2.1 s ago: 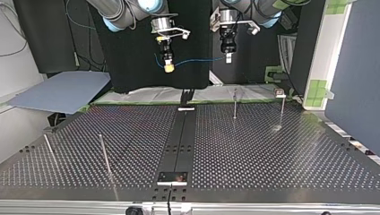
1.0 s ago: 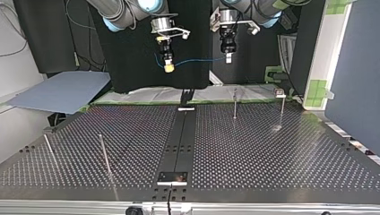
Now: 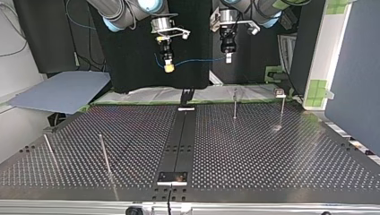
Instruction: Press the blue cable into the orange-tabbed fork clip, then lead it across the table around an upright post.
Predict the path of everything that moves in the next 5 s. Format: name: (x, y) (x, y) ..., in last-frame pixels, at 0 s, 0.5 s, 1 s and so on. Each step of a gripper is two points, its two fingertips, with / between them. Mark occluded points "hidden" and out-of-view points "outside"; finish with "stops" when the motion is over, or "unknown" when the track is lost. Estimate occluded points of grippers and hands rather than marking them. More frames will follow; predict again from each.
blue cable: (195, 60) (195, 60) (195, 60) (195, 60) (195, 60) (195, 60) (195, 60) (196, 58) (199, 55) stops
left gripper: (170, 71)/(169, 68) (170, 71)/(169, 68) (170, 71)/(169, 68) (170, 71)/(169, 68) (170, 71)/(169, 68) (170, 71)/(169, 68) (169, 71)/(169, 68) (171, 69)/(171, 66) (177, 64)/(176, 61) (181, 59)/(180, 56) (178, 57)/(177, 54)

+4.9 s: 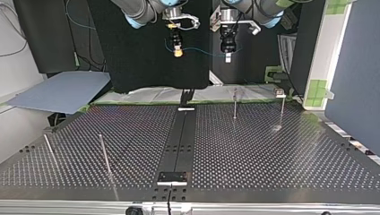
blue cable: (201, 51) (200, 60) (202, 66) (201, 73) (200, 82) (200, 83) (201, 85) (201, 87) (202, 89) (202, 90) (202, 95)
left gripper: (179, 56)/(178, 53) (174, 62)/(174, 59) (170, 67)/(170, 64) (160, 80)/(161, 77) (162, 85)/(162, 82) (160, 87)/(161, 84) (160, 88)/(161, 85) (161, 90)/(161, 86) (161, 91)/(161, 87) (159, 91)/(160, 88) (156, 97)/(157, 94)
right gripper: (228, 62)/(227, 59) (229, 68)/(228, 65) (236, 71)/(235, 68) (243, 70)/(242, 68) (239, 76)/(238, 73) (242, 83)/(241, 80) (243, 87)/(242, 84) (244, 90)/(243, 87) (245, 93)/(243, 90) (245, 98)/(244, 95) (247, 103)/(246, 100)

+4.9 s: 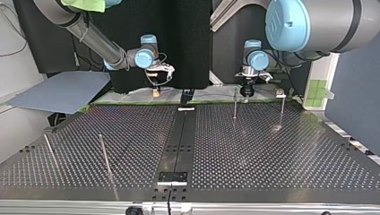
right gripper: (246, 103)/(245, 99) (254, 105)/(252, 102) (251, 100)/(249, 97) (251, 90)/(249, 87) (243, 86)/(242, 83) (241, 86)/(240, 84) (239, 87)/(238, 85) (235, 86)/(234, 84) (229, 87)/(228, 85) (225, 92)/(224, 90) (224, 99)/(223, 96)

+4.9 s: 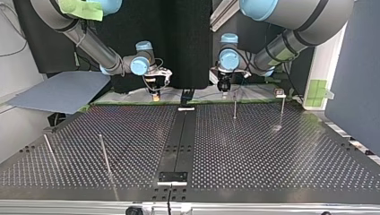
blue cable: (198, 96) (197, 97) (197, 99) (196, 99) (195, 100) (193, 107) (189, 114) (185, 121) (180, 126) (175, 131) (166, 141)
left gripper: (156, 100)/(157, 97) (156, 100)/(157, 97) (156, 100)/(157, 97) (156, 100)/(157, 97) (155, 101)/(157, 98) (154, 108)/(156, 105) (151, 121)/(153, 116) (148, 132)/(150, 127) (145, 140)/(147, 135) (139, 149)/(141, 144) (124, 160)/(128, 154)
right gripper: (224, 98)/(224, 95) (222, 102)/(221, 99) (219, 105)/(218, 102) (218, 104)/(218, 101) (218, 105)/(217, 102) (215, 112)/(215, 109) (211, 117)/(211, 113) (208, 121)/(208, 117) (201, 125)/(201, 121) (195, 130)/(195, 126) (191, 138)/(191, 134)

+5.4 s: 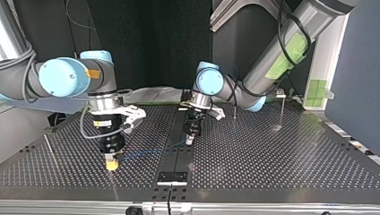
blue cable: (159, 148) (148, 155) (137, 160) (125, 160) (114, 157) (112, 155) (116, 151) (120, 147) (123, 145) (122, 147) (121, 149)
left gripper: (112, 169)/(116, 162) (91, 173)/(97, 166) (72, 176)/(78, 168) (60, 172)/(67, 165) (49, 168)/(57, 161) (47, 162)/(55, 155) (57, 151)/(64, 146) (67, 141)/(72, 136) (76, 132)/(80, 128) (77, 129)/(82, 125) (79, 126)/(83, 122)
right gripper: (188, 144)/(189, 140) (182, 150)/(183, 145) (175, 155)/(176, 150) (162, 158)/(164, 153) (151, 156)/(153, 151) (151, 155)/(153, 150) (156, 152)/(157, 147) (161, 149)/(162, 144) (164, 147)/(165, 142) (164, 150)/(165, 145) (163, 153)/(164, 148)

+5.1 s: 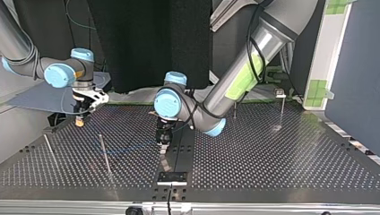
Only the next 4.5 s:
left gripper: (80, 126)/(84, 122) (84, 124)/(88, 119) (88, 119)/(92, 115) (88, 119)/(92, 115) (89, 117)/(93, 113) (90, 112)/(94, 109) (91, 105)/(95, 102) (93, 96)/(97, 94) (97, 92)/(100, 90) (98, 91)/(101, 88)

